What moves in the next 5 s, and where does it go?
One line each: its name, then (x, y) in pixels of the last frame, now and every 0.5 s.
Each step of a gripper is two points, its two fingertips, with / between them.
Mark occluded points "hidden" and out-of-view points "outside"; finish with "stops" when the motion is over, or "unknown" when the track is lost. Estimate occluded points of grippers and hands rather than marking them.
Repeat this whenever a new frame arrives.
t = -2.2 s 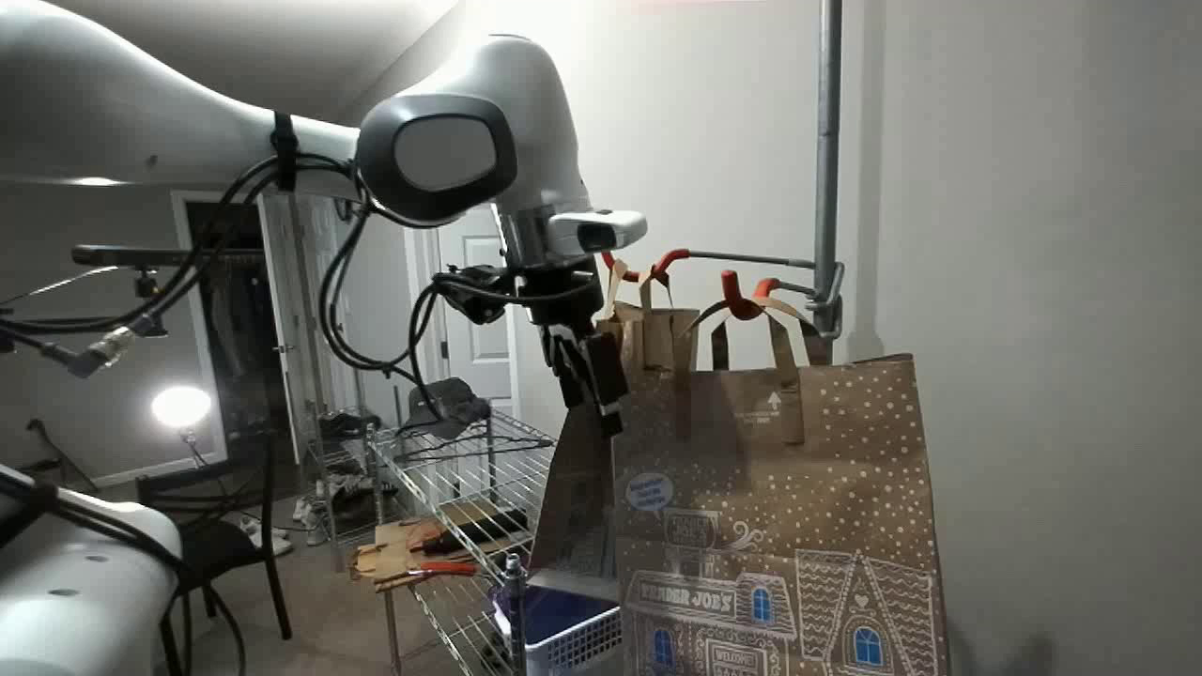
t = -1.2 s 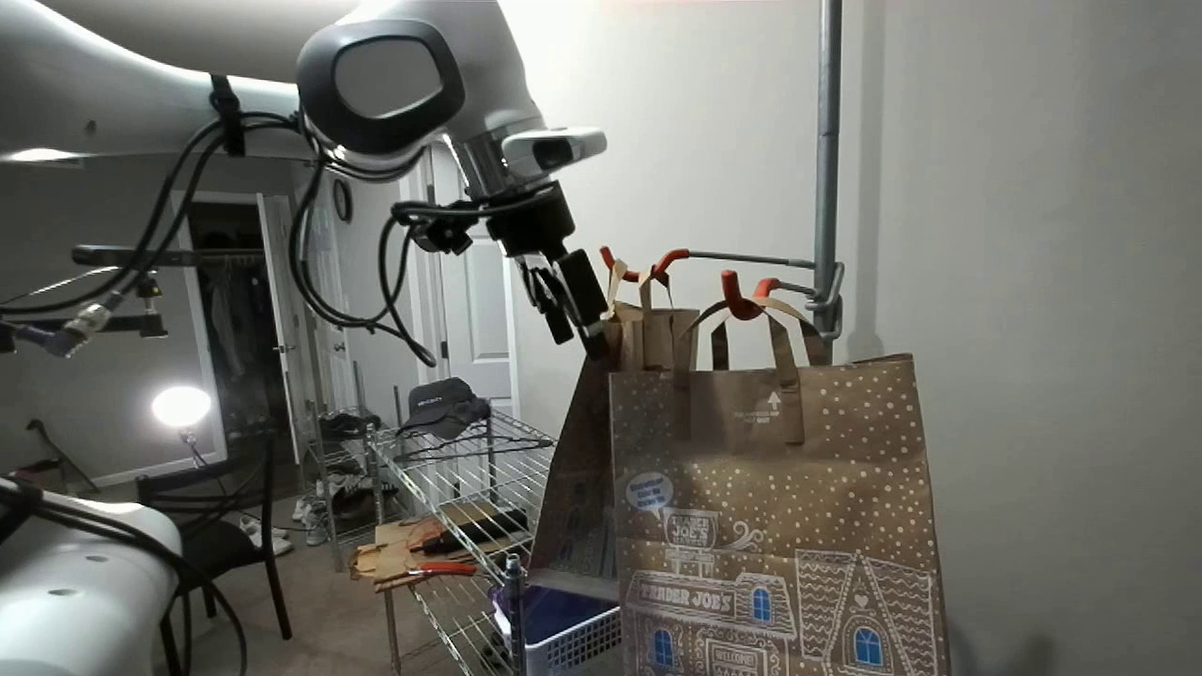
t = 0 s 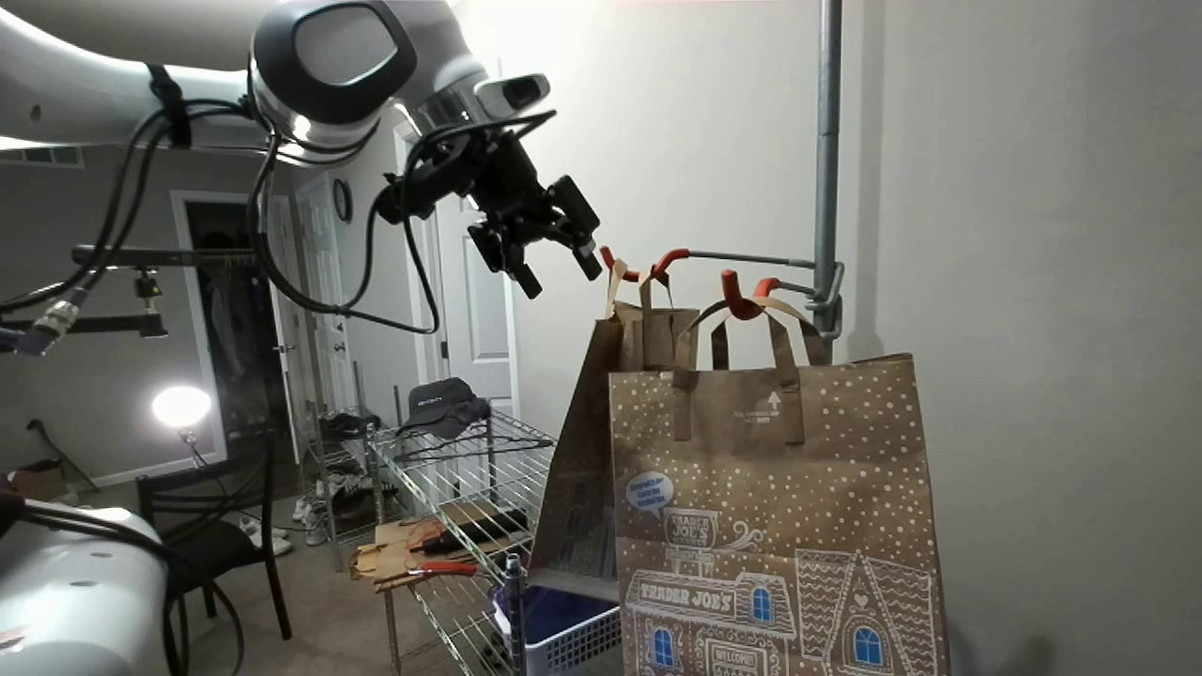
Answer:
brown paper shopping bag: (635, 456) (635, 456) (635, 456) (635, 456) (635, 456) (636, 455) (638, 452) (640, 445) (644, 422) (620, 400) (607, 394)
gripper: (594, 278)/(540, 295) (615, 259)/(561, 280) (667, 286)/(606, 302) (670, 273)/(606, 290) (653, 272)/(589, 281) (669, 284)/(608, 292) (664, 289)/(616, 296) (651, 288)/(632, 291) (647, 276)/(644, 277) (622, 240)/(618, 241) (603, 241)/(600, 241)

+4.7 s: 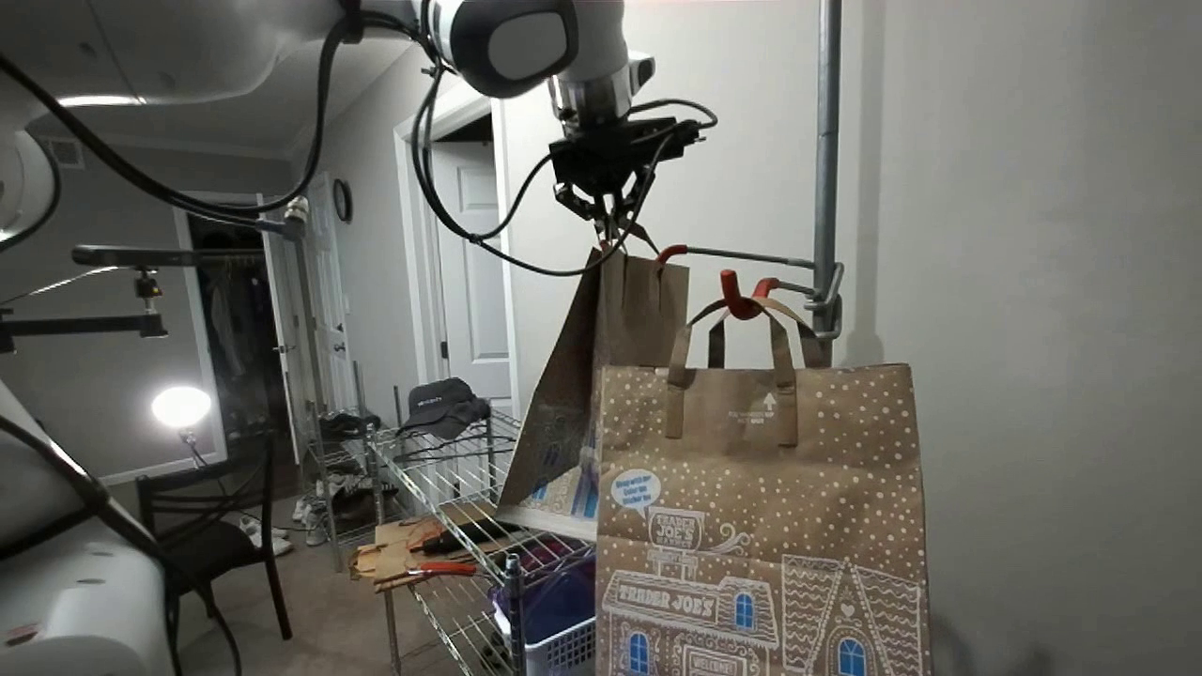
brown paper shopping bag: (605, 396) (608, 393) (608, 397) (608, 402) (563, 423) (547, 425) (561, 406) (557, 398) (554, 391) (554, 396) (560, 412)
brown paper shopping bag: (761, 530) (780, 524) (795, 521) (810, 518) (775, 518) (770, 520) (788, 522) (772, 520) (756, 519) (758, 520) (780, 522)
gripper: (613, 238)/(610, 239) (597, 241)/(594, 241) (588, 231)/(585, 232) (571, 257)/(568, 258) (562, 284)/(559, 285) (560, 284)/(557, 285) (543, 267)/(541, 268) (548, 251)/(545, 252) (552, 255)/(550, 256) (544, 283)/(542, 283) (550, 304)/(548, 304)

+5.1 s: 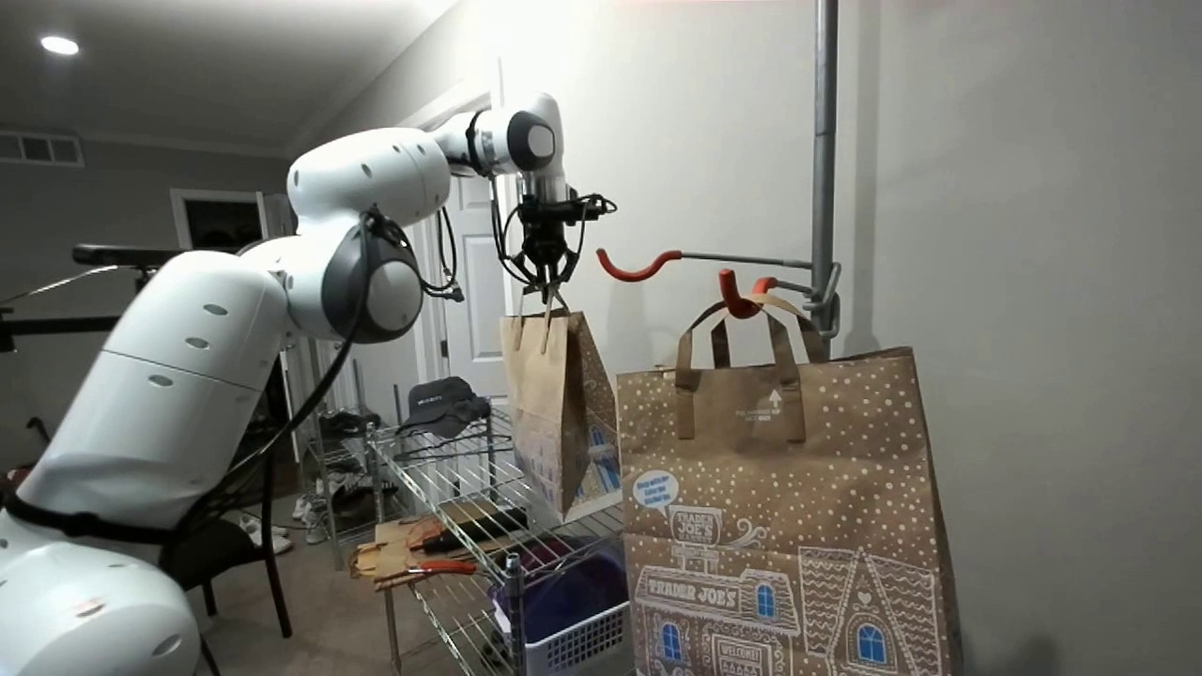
brown paper shopping bag: (562, 413) (548, 447) stops
brown paper shopping bag: (783, 522) (749, 517) (770, 522) (767, 522) (753, 517) (774, 523) (755, 519) (762, 522) (768, 522) (759, 522) (774, 524)
gripper: (550, 304)/(547, 304) (549, 309)/(534, 309) (555, 294)/(517, 294) (542, 232)/(490, 235) (543, 238)/(489, 239) (532, 239)/(477, 235) (489, 236)/(437, 234) (415, 257)/(365, 254) (371, 309)/(322, 303) (333, 360)/(285, 350) (339, 398)/(291, 388)

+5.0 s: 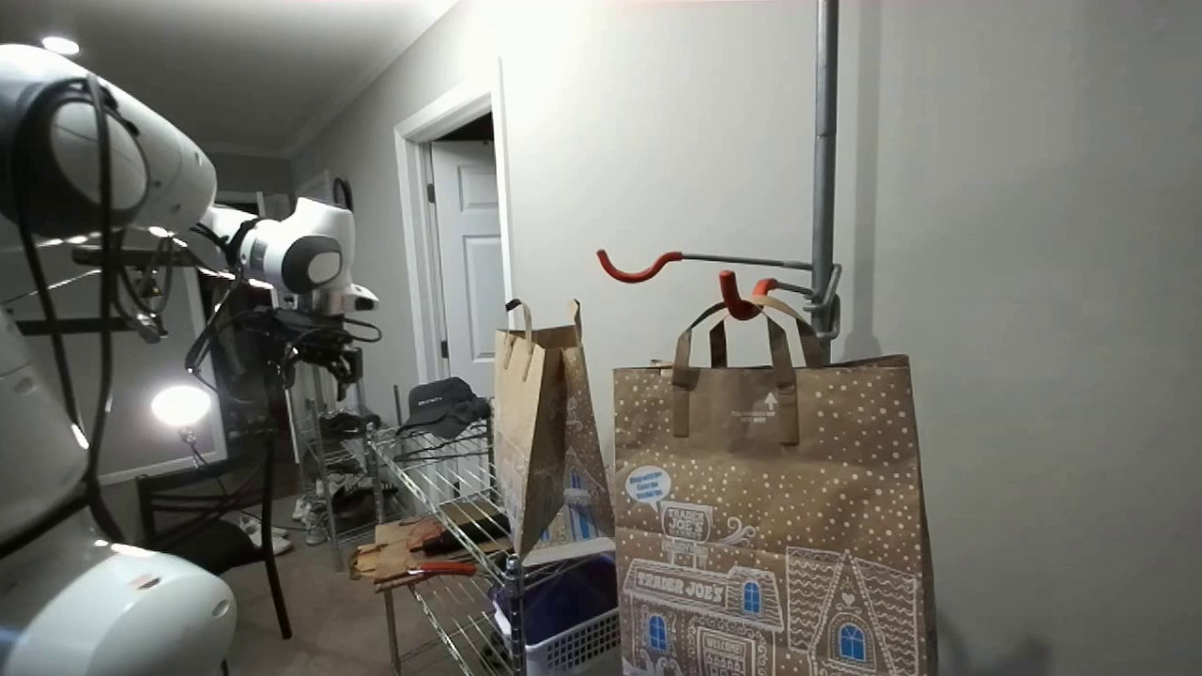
brown paper shopping bag: (550, 447) (550, 447) (550, 447) (550, 447) (550, 447) (550, 447) (550, 447) (550, 447) (547, 443) (538, 439) (528, 434)
gripper: (339, 398)/(291, 388) (344, 403)/(296, 394) (390, 432)/(347, 418) (438, 460)/(404, 439) (462, 484)/(443, 459) (488, 483)/(474, 454) (494, 484)/(482, 454) (594, 479)/(584, 446) (590, 450)/(574, 428) (565, 450)/(549, 436) (545, 439)/(529, 430)

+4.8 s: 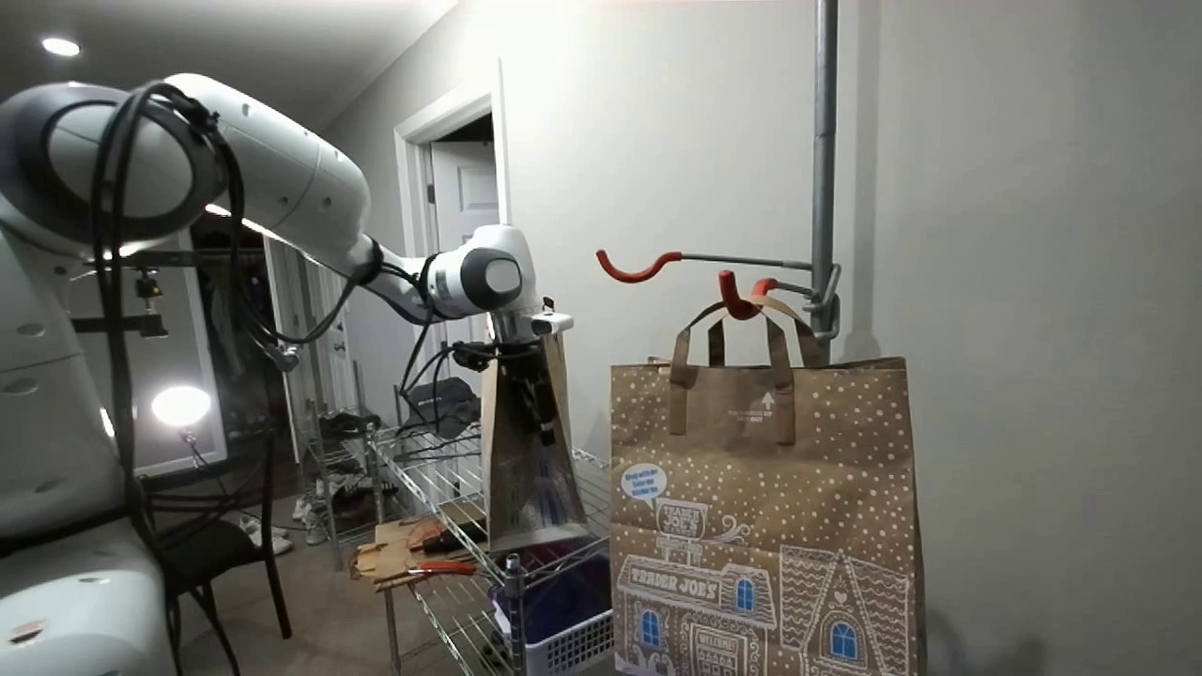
brown paper shopping bag: (532, 438) (523, 429) (515, 424) (505, 422) stops
gripper: (548, 444)/(532, 434) (544, 431)/(527, 422) (524, 408)/(504, 399) (509, 401)/(486, 392) (495, 382)/(469, 374) (492, 363)/(465, 354) (495, 356)/(469, 344) (502, 339)/(480, 324) (525, 317)/(502, 311) (540, 339)/(522, 331) (538, 406)/(539, 386)

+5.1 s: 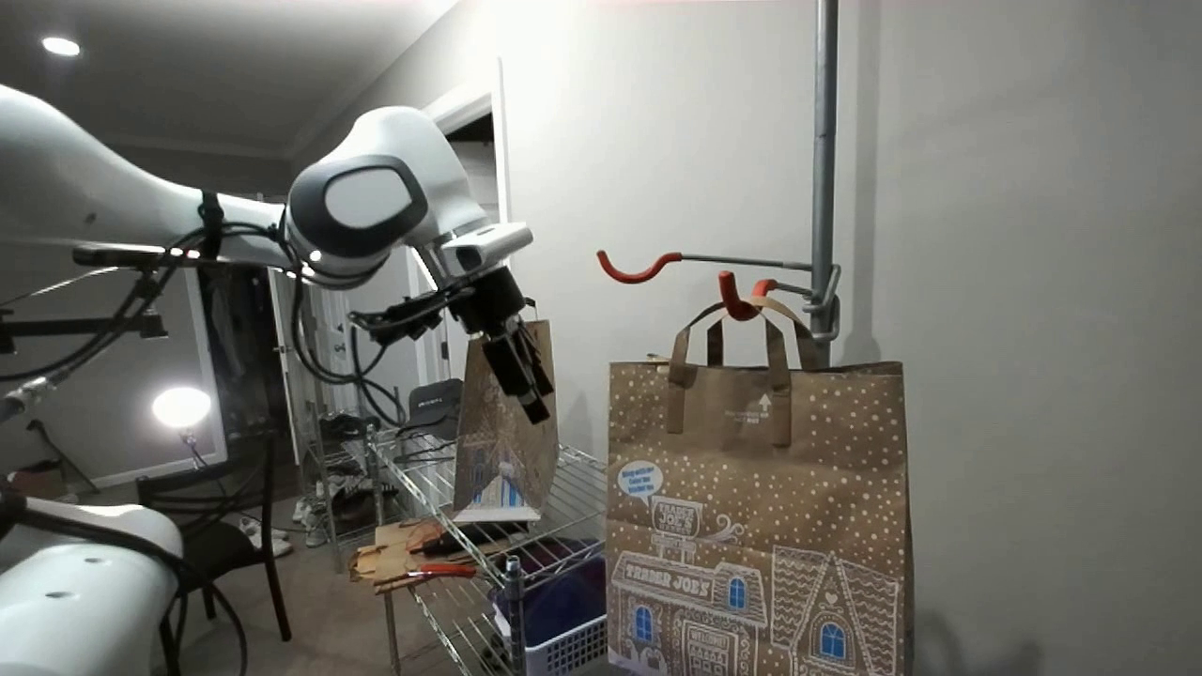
brown paper shopping bag: (759, 522) (763, 522) (760, 521) (765, 520) (767, 520) (765, 520) (767, 520) (767, 518) (756, 516) (769, 508) (742, 491)
gripper: (542, 418)/(548, 394) (608, 432)/(626, 387) (665, 401)/(686, 345) (660, 340)/(672, 293) (679, 338)/(691, 293) (711, 341)/(721, 300) (727, 336)/(735, 296) (732, 336)/(740, 314) (726, 326)/(728, 320) (723, 317)/(723, 316) (691, 266)/(692, 265)

